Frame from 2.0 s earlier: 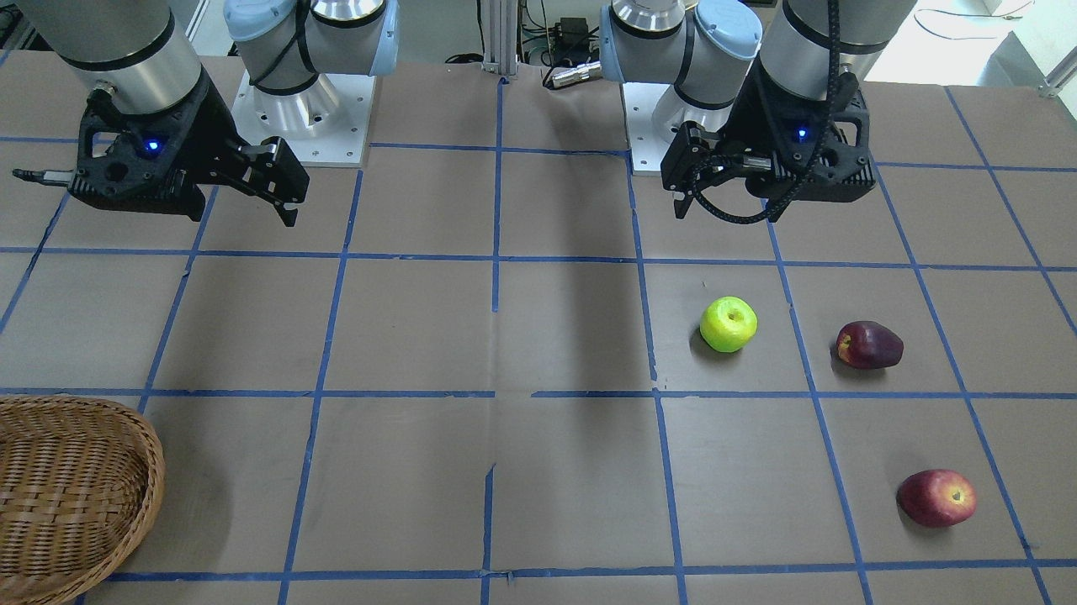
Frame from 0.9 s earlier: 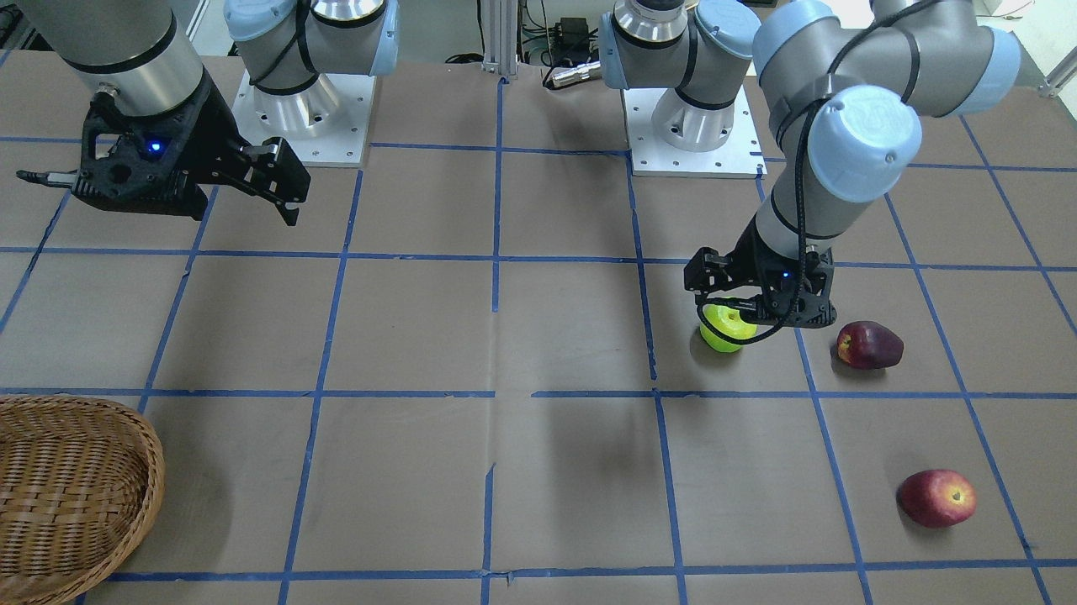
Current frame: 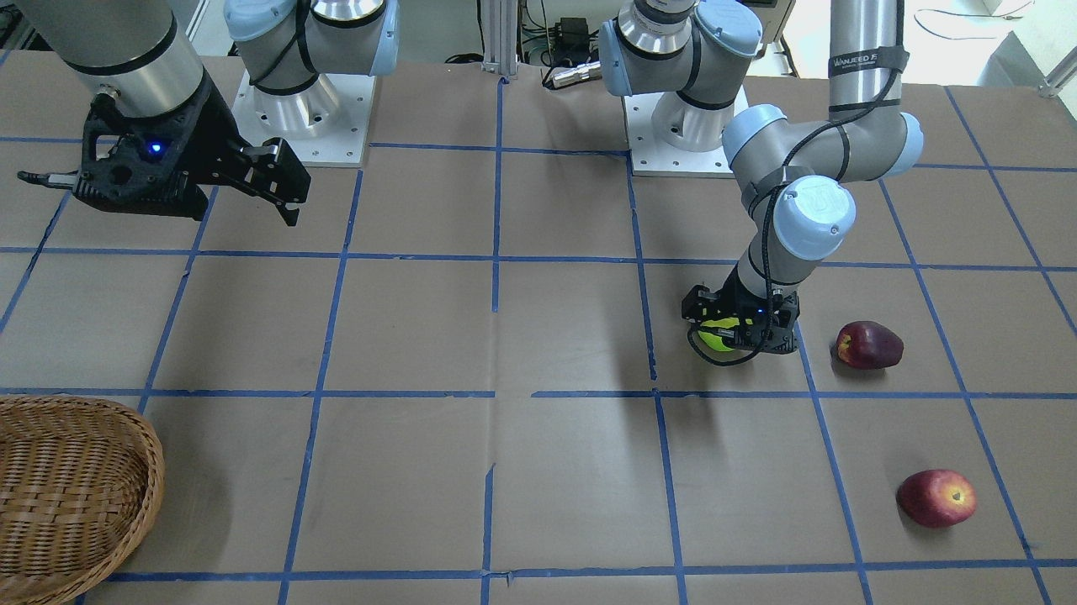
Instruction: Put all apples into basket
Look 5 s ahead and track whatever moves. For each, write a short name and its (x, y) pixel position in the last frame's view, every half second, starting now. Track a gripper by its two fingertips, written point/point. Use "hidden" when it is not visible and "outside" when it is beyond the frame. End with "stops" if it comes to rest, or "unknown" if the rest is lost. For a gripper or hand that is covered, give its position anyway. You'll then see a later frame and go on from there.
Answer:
green apple: (729, 324) (676, 341) (623, 358) (573, 374) (541, 377) (508, 380) (495, 382) stops
robot's left gripper: (751, 332)/(695, 325) (748, 344)/(700, 340) (714, 356)/(663, 363) (585, 378)/(536, 396) (529, 376)/(478, 395) (604, 370)/(543, 389) (790, 342)/(725, 348) (885, 332)/(825, 326) (917, 343)/(859, 331) (899, 361)/(845, 347) (892, 367)/(840, 353)
robot's right gripper: (292, 220)/(208, 215) (292, 219)/(208, 214) (292, 219)/(208, 214) (283, 220)/(198, 214) (279, 242)/(193, 236) (285, 300)/(201, 295) (337, 323)/(258, 316) (470, 363)/(401, 349) (512, 379)/(448, 366) (522, 383)/(461, 371) (522, 387)/(464, 375)

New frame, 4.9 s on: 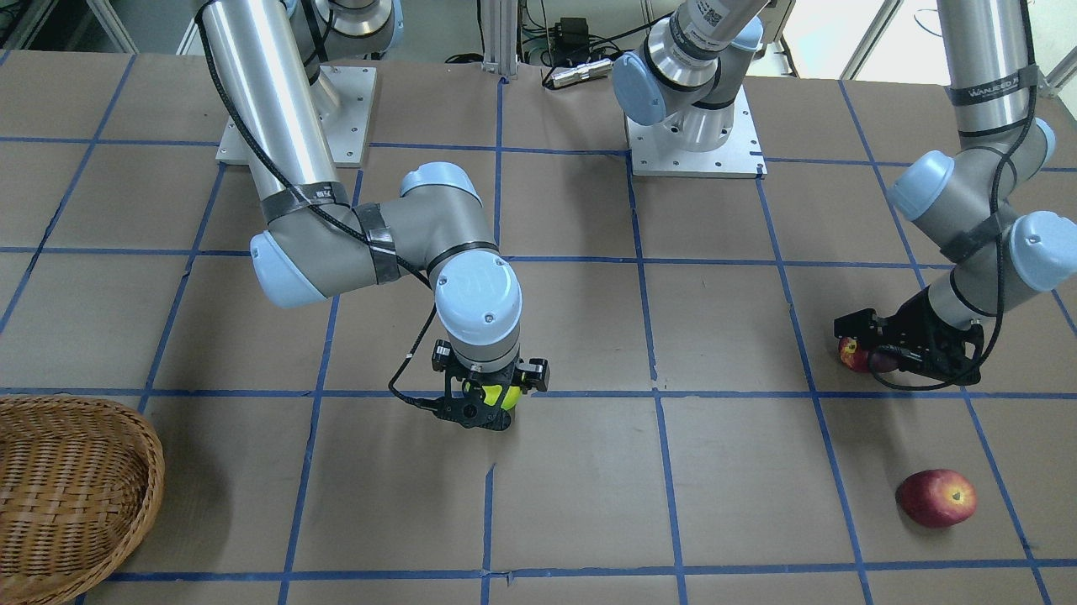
green apple: (495, 382) (470, 381) (396, 381) (198, 385) (57, 388) hidden hidden hidden hidden hidden hidden
dark purple apple: (868, 348) (862, 347) (820, 348) (688, 353) (582, 356) (538, 357) (495, 358) stops
robot's left gripper: (894, 366)/(841, 352) (890, 364)/(839, 353) (873, 357)/(820, 352) (742, 355)/(689, 367) (581, 350)/(533, 373) (527, 355)/(480, 378) (552, 359)/(498, 380) (691, 378)/(632, 388) (863, 418)/(796, 410) (959, 464)/(890, 448) (980, 495)/(911, 479)
robot's right gripper: (522, 385)/(463, 373) (523, 393)/(471, 383) (439, 376)/(380, 369) (221, 367)/(151, 369) (61, 400)/outside outside outside outside (29, 410)/outside (236, 376)/(153, 370) (417, 364)/(353, 336)

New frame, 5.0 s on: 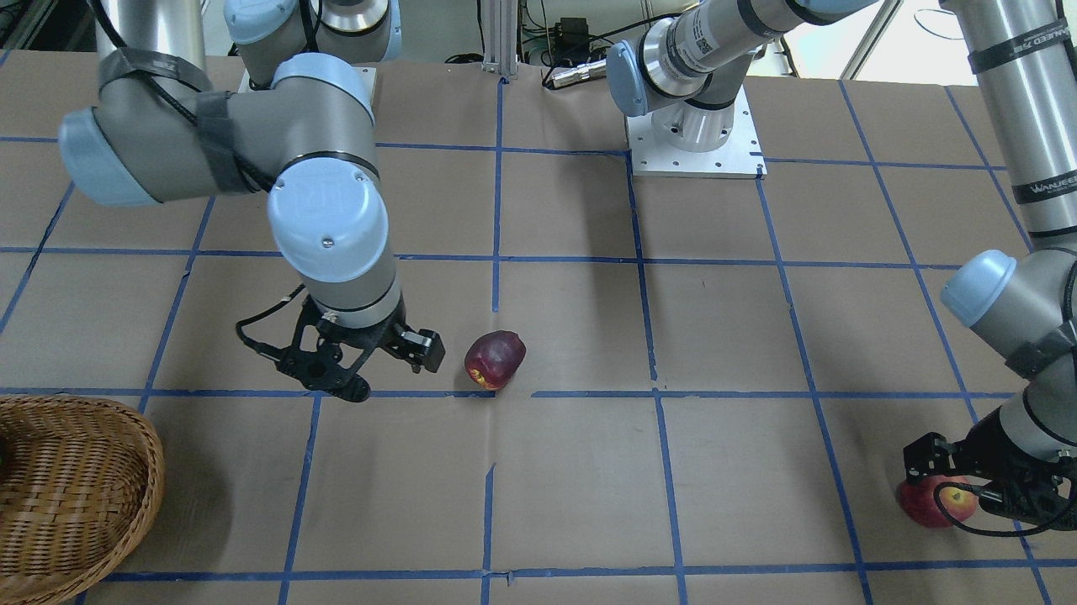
dark purple apple: (495, 358) (495, 359) (495, 361) (463, 360) (418, 358) (311, 366) (121, 389) (12, 402) hidden (89, 503) (98, 511)
red apple: (936, 497) (925, 476) (914, 455) (838, 419) (736, 377) (641, 353) (554, 354) (503, 356) stops
robot's left gripper: (980, 495)/(911, 479) (975, 510)/(908, 494) (944, 479)/(893, 467) (871, 399)/(822, 395) (762, 350)/(716, 355) (636, 343)/(593, 356) (543, 342)/(501, 357) (529, 348)/(479, 362) (606, 348)/(545, 360) (705, 265)/(634, 272) (741, 191)/(662, 199)
robot's right gripper: (417, 364)/(353, 336) (514, 376)/(462, 341) (523, 370)/(475, 335) (518, 371)/(472, 338) (482, 376)/(443, 349) (329, 362)/(282, 335) (129, 370)/(73, 354) outside outside outside (92, 411)/(7, 396)

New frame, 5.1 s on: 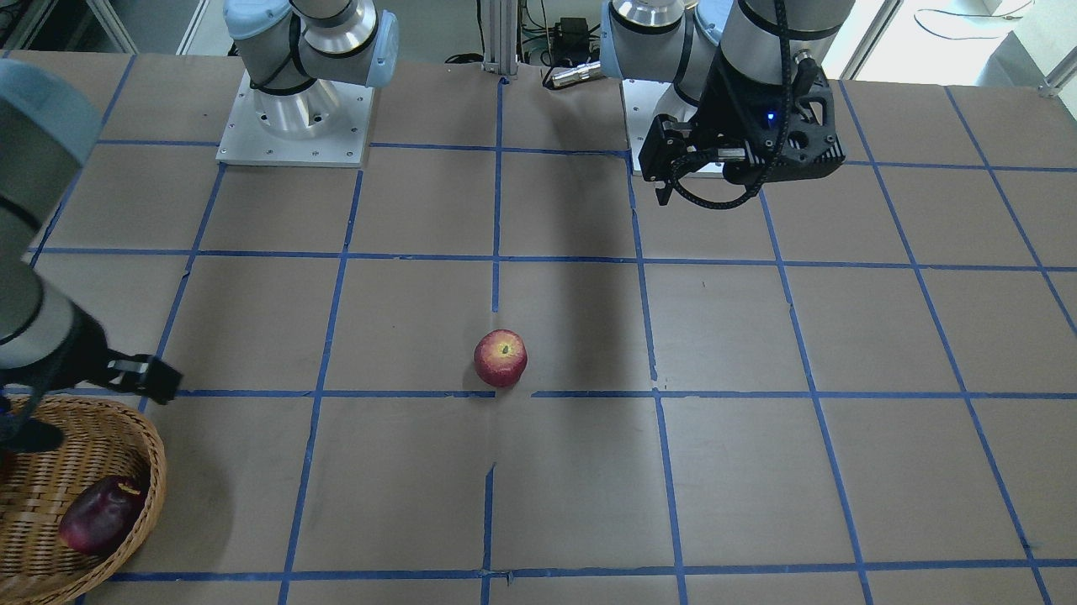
red apple: (500, 358) (500, 358) (500, 358) (500, 359) (481, 365) (459, 372) (269, 374) (120, 394) (61, 440) (11, 479) (19, 480)
robot's right gripper: (164, 396)/(81, 381) (385, 368)/(315, 350) (486, 352)/(424, 336) (528, 345)/(470, 330) (529, 349)/(480, 337) (496, 361)/(451, 348) (323, 354)/(268, 343) (110, 367)/(44, 364) (46, 425)/outside (45, 456)/outside (55, 431)/outside

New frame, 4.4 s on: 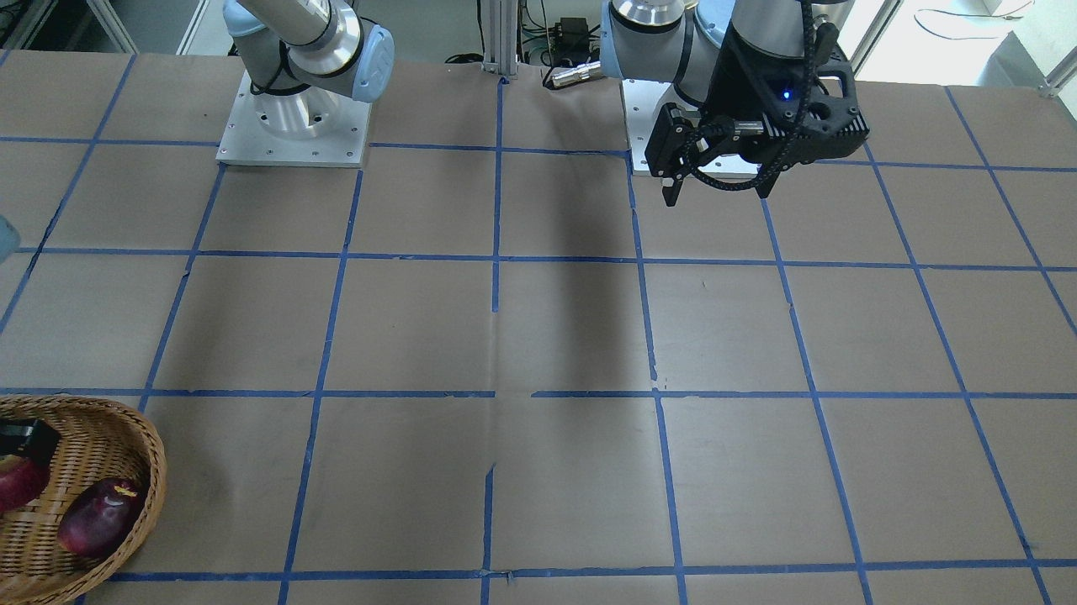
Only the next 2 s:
robot's right gripper: (42, 455)/outside (54, 439)/outside (109, 368)/(25, 369) (229, 306)/(146, 305) (289, 226)/(206, 226)

